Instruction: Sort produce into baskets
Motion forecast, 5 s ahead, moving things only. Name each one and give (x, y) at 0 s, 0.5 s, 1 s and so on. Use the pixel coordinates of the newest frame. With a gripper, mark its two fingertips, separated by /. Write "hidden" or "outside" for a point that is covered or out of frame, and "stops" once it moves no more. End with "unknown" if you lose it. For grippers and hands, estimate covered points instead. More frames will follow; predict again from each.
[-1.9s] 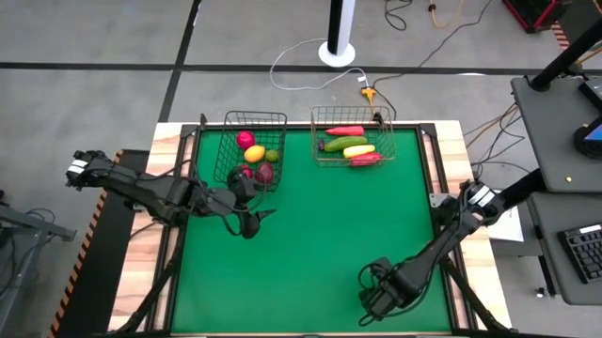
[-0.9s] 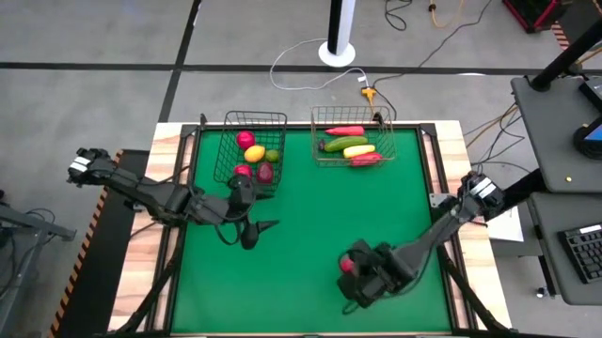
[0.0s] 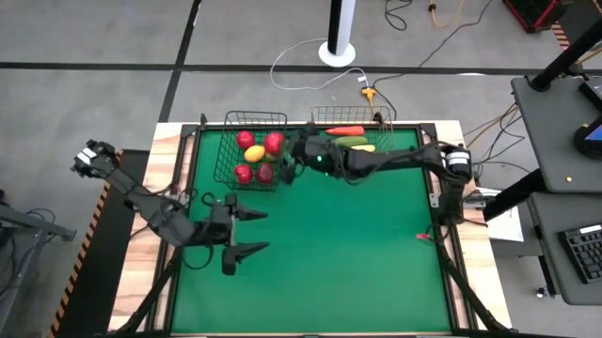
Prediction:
red apple: (275, 144) (268, 136) (259, 153) (253, 162) stops
robot's left gripper: (268, 217)/(269, 244) (263, 210)/(264, 238) (263, 208)/(265, 235) (272, 216)/(275, 244) (279, 173)/(285, 199) (242, 162)/(246, 183) (225, 159)/(230, 179) (227, 166)/(232, 184) (229, 167)/(235, 183) (230, 169)/(237, 184) (226, 164)/(233, 180)
robot's right gripper: (271, 154)/(281, 138) (265, 145)/(274, 129) (266, 145)/(276, 128) (265, 183)/(268, 163) (300, 189)/(303, 168) (340, 189)/(342, 167) (363, 190)/(365, 169) (379, 190)/(380, 169) (379, 196)/(380, 173) (378, 190)/(381, 170) (378, 191)/(380, 170)

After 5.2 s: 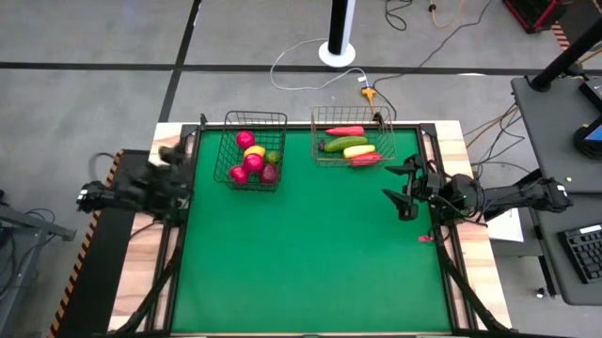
robot's left gripper: (190, 141)/(196, 157) (185, 138)/(188, 152) (214, 157)/(221, 178) (230, 171)/(239, 192) stops

